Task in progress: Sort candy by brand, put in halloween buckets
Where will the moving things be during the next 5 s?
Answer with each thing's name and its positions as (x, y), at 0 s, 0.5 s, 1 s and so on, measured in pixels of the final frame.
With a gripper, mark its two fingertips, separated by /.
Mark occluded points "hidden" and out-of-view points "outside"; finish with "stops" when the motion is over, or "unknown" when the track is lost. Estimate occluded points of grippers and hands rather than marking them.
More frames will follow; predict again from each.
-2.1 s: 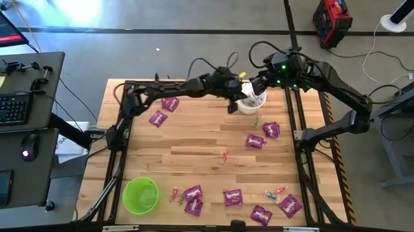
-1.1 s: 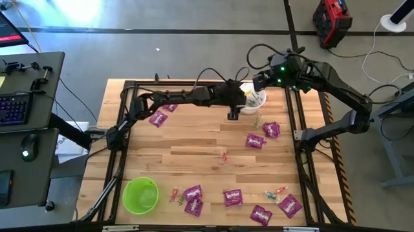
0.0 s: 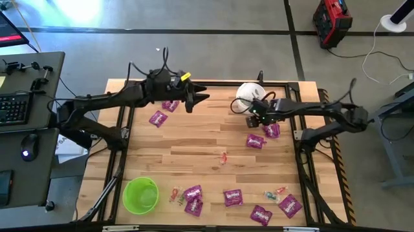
green candy in clear wrapper: hidden hidden hidden hidden hidden (248, 118) hidden hidden hidden (242, 106) (242, 106)
robot's left gripper: (207, 88)/(209, 95) (207, 89)/(209, 95) (207, 89)/(209, 95) (207, 89)/(209, 95) (207, 90)/(209, 96) (207, 89)/(209, 95) (207, 89)/(209, 96) (208, 95)/(209, 100) (209, 107)/(209, 112) (210, 110)/(210, 115) (210, 112)/(209, 118)
robot's right gripper: (254, 123)/(263, 121) (253, 121)/(262, 120) (255, 125)/(260, 124) (257, 125)/(258, 125) (253, 121)/(253, 121) (247, 120)/(247, 120) (240, 99)/(241, 99) (240, 105)/(248, 101) (243, 142)/(244, 134) (271, 193)/(273, 183) (267, 200)/(270, 189)

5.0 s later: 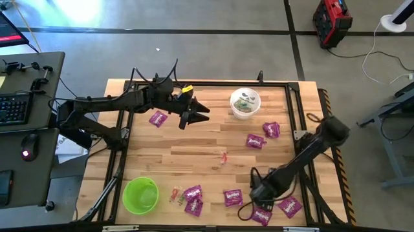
blue candy in clear wrapper: hidden hidden hidden hidden (224, 144) hidden hidden hidden hidden (243, 106) (243, 106)
robot's left gripper: (210, 112)/(209, 118) (209, 112)/(209, 118) (209, 111)/(209, 118) (209, 110)/(210, 116) (209, 109)/(210, 116) (209, 110)/(210, 116) (209, 110)/(210, 115) (209, 110)/(210, 115) (198, 107)/(198, 113) (179, 139)/(181, 145) (181, 137)/(184, 143)
robot's right gripper: (267, 200)/(270, 189) (265, 200)/(269, 190) (264, 186)/(264, 186) (236, 151)/(236, 151) (224, 140)/(224, 140) (232, 109)/(232, 109) (242, 93)/(244, 92) (231, 114)/(237, 108) (221, 150)/(228, 146) (218, 154)/(226, 150) (220, 154)/(227, 151)

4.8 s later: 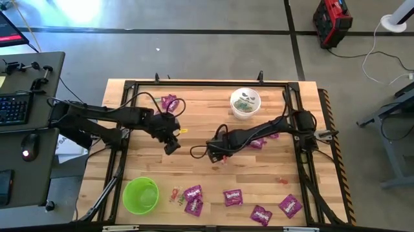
red candy in clear wrapper: (224, 158) (229, 154) (213, 154) (211, 153) (222, 139) (234, 121) (247, 104) stops
robot's left gripper: (177, 140)/(180, 146) (184, 136)/(187, 142) (185, 134)/(187, 139) (185, 131)/(188, 137) (186, 131)/(189, 136) (188, 130)/(191, 135) (188, 129)/(191, 135) (191, 125)/(194, 130) stops
robot's right gripper: (219, 155)/(227, 151) (224, 149)/(225, 149) (205, 147)/(205, 147) (205, 150)/(205, 150) (239, 96)/(239, 96) (243, 95)/(248, 93) (236, 127)/(239, 122) (273, 179)/(279, 174) (277, 183)/(284, 178) (267, 181)/(267, 181) (223, 162)/(223, 162)

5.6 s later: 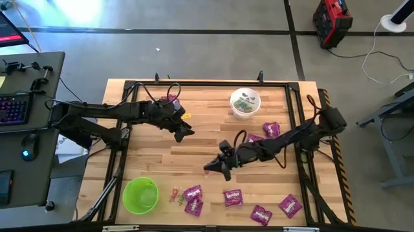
red candy in clear wrapper: (206, 171) hidden hidden hidden (240, 104) (240, 104) (240, 104) (240, 104) (240, 104) (240, 104) hidden
robot's left gripper: (191, 128)/(194, 132) (192, 128)/(194, 133) (198, 117)/(200, 123) (191, 94)/(196, 96) (154, 96)/(158, 98) (155, 99)/(160, 101) (155, 101)/(160, 103) (152, 98)/(157, 99) (152, 98)/(156, 100) (152, 99)/(156, 100) (155, 101)/(155, 101)
robot's right gripper: (204, 167)/(204, 167) (222, 118)/(222, 118) (241, 95)/(242, 95) (237, 98)/(245, 95) (231, 94)/(238, 93) (231, 93)/(238, 93) (231, 93)/(238, 93) (231, 93)/(238, 92) (231, 93)/(237, 93) (230, 96)/(236, 95) (229, 99)/(235, 98)

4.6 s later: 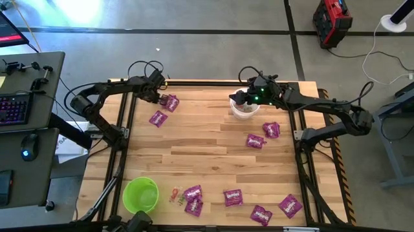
green candy in clear wrapper: hidden hidden hidden hidden hidden hidden hidden hidden (159, 97) (168, 102) (194, 138)
robot's left gripper: (153, 99)/(154, 100) (156, 103)/(156, 103) (153, 103)/(153, 103) (152, 100)/(155, 103) (153, 98)/(159, 103) (152, 97)/(158, 101) (153, 98)/(160, 101) (152, 100)/(158, 103) (153, 101)/(154, 102) (167, 107)/(167, 107) (195, 145)/(195, 145)

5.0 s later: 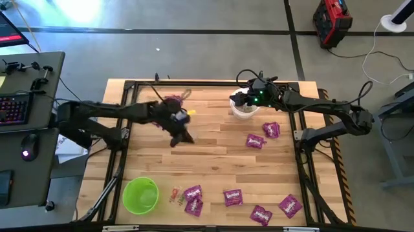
green candy in clear wrapper: (193, 137) (201, 152) (224, 120) (240, 99) (241, 105) (243, 106) stops
robot's left gripper: (194, 143)/(194, 143) (200, 155)/(200, 155) (221, 123)/(221, 123) (237, 99)/(237, 99) (233, 99)/(236, 105) (213, 123)/(216, 130) (183, 156)/(185, 163) (172, 178)/(174, 186) (176, 183)/(178, 190) (176, 184)/(178, 190) (183, 176)/(183, 176)
robot's right gripper: (230, 97)/(237, 97) (230, 98)/(237, 97) (242, 65)/(242, 64) (240, 74)/(243, 72) (242, 71)/(244, 69) (240, 74)/(243, 71) (235, 102)/(233, 98) (234, 131)/(233, 125) (235, 140)/(235, 134) (235, 142)/(235, 135) (235, 144)/(235, 138)

